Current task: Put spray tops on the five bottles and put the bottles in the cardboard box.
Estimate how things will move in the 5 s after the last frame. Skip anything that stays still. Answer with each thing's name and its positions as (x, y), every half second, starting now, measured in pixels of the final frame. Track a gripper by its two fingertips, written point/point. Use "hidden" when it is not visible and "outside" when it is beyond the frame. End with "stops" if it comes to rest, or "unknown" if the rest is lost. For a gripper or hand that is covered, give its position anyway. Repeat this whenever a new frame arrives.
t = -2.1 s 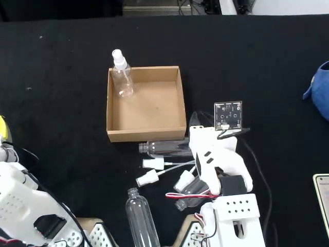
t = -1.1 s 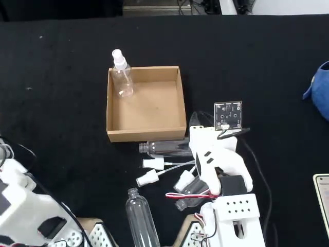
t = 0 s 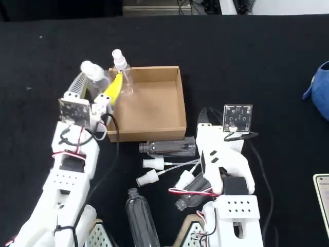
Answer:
clear bottle with white spray top: (98, 84) (107, 87) (116, 90) (123, 94) (121, 97) (118, 96) stops
left gripper: (86, 70)/(121, 71) (95, 72)/(130, 74) (105, 74)/(138, 78) (113, 80)/(143, 84) (111, 81)/(141, 84) (107, 80)/(138, 83) (109, 80)/(143, 85) (110, 80)/(147, 87) (107, 76)/(143, 84) (103, 67)/(141, 76) (99, 55)/(140, 66)

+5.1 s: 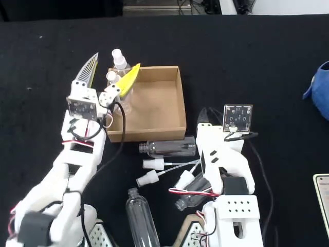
left gripper: (98, 52)/(140, 63) (67, 43)/(92, 44) (49, 87)/(69, 86) (63, 104)/(82, 104) (67, 111)/(85, 111) (67, 114)/(86, 113) (67, 114)/(86, 113) (68, 114)/(86, 114) (68, 116)/(87, 116) (55, 109)/(73, 107) (108, 154)/(125, 149)
right gripper: (205, 108)/(210, 107) (205, 108)/(210, 107) (205, 108)/(210, 107) (205, 108)/(210, 107) (204, 108)/(209, 108) (204, 109)/(209, 109) (205, 112)/(210, 112) (207, 121)/(212, 120) (207, 132)/(213, 132) (207, 139)/(212, 138) (215, 138)/(220, 138)

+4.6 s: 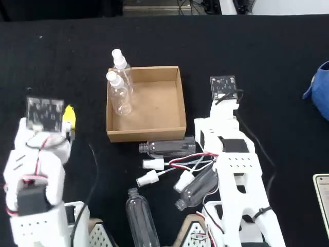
clear plastic bottle: (142, 221) (142, 221) (142, 221) (142, 221) (142, 221) (142, 221) (138, 220) (117, 207) (84, 164) (57, 154) (53, 155)
left gripper: (51, 107)/(69, 105) (122, 166)/(139, 160) (131, 215)/(156, 216) (132, 223)/(159, 225) (130, 220)/(160, 223) (130, 219)/(161, 221) (126, 216)/(157, 218) (105, 195)/(132, 195) (65, 160)/(87, 145) (35, 154)/(56, 131) (31, 159)/(62, 129)
right gripper: (207, 140)/(212, 139) (217, 138)/(222, 138) (230, 133)/(235, 134) (232, 132)/(238, 133) stops

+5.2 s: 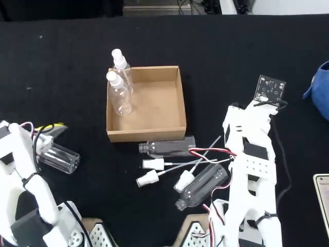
clear plastic bottle: (53, 155) (53, 155) (50, 156) (31, 163) (17, 169) (15, 172) (12, 173) (13, 162) (32, 146) (35, 142) (34, 142)
left gripper: (32, 161)/(67, 127) (32, 161)/(63, 125) (29, 161)/(56, 134) (13, 160)/(40, 148) (6, 163)/(39, 162) (5, 166)/(40, 170) (2, 165)/(41, 173) (3, 149)/(32, 149) (18, 138)/(49, 129) (20, 136)/(49, 124) (18, 136)/(44, 122)
right gripper: (232, 132)/(238, 133) (232, 132)/(238, 133) (232, 132)/(238, 133) (232, 132)/(238, 133) (232, 132)/(238, 133) (232, 132)/(238, 133) (232, 132)/(237, 133) (232, 134)/(237, 135) (235, 133)/(241, 134) (210, 148)/(214, 143) (178, 167)/(179, 154)

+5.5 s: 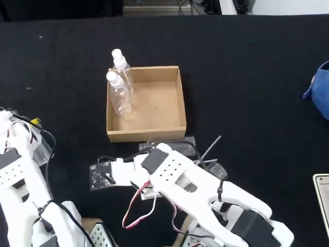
clear plastic bottle: (32, 142) (31, 143) (31, 143) (29, 139) (45, 124) (67, 115) (89, 109) (87, 98) (83, 95) stops
white spray top with tube: (156, 175) (156, 175) (157, 175) hidden (152, 66) (148, 58) (143, 47) (152, 31) (93, 29) (59, 40) (52, 40)
left gripper: (15, 136)/(40, 120) (14, 136)/(38, 120) (14, 136)/(38, 120) (10, 130)/(34, 115) (28, 116)/(58, 107) (51, 106)/(83, 103) (76, 97)/(107, 99) (71, 86)/(106, 87) (67, 82)/(102, 84) stops
right gripper: (146, 187)/(144, 166) (149, 185)/(145, 173) (148, 185)/(144, 173) (119, 111)/(134, 97) (133, 63)/(152, 55) (133, 42)/(155, 35) (129, 30)/(153, 24) (138, 13)/(167, 6) (73, 13)/(98, 3) (34, 28)/(53, 13) (27, 27)/(45, 13)

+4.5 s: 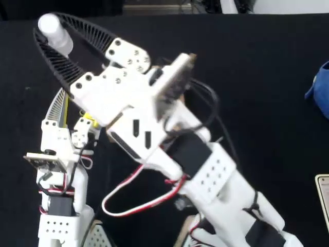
clear plastic bottle: (83, 95) (83, 95) (83, 95) (83, 95) (83, 95) (86, 95) (99, 104) (98, 94) (102, 94) (107, 97) (109, 100)
white spray top with tube: (59, 40) (52, 40) (57, 54) (76, 83) (76, 83) (79, 83) (94, 87) (92, 82) (97, 80) (103, 80) (103, 84)
left gripper: (67, 82)/(102, 84) (67, 82)/(102, 84) (68, 82)/(103, 83) (68, 83)/(103, 83) (68, 83)/(103, 83) (69, 84)/(106, 83) (86, 91)/(118, 94) (83, 82)/(117, 84) (89, 81)/(121, 84) (96, 84)/(124, 87) (98, 89)/(126, 90)
right gripper: (34, 28)/(53, 13) (27, 27)/(45, 13) (33, 44)/(49, 31) (41, 64)/(62, 40) (145, 42)/(155, 35) (221, 85)/(228, 85) (212, 101)/(218, 101) (212, 101)/(218, 101) (211, 103)/(217, 103) stops

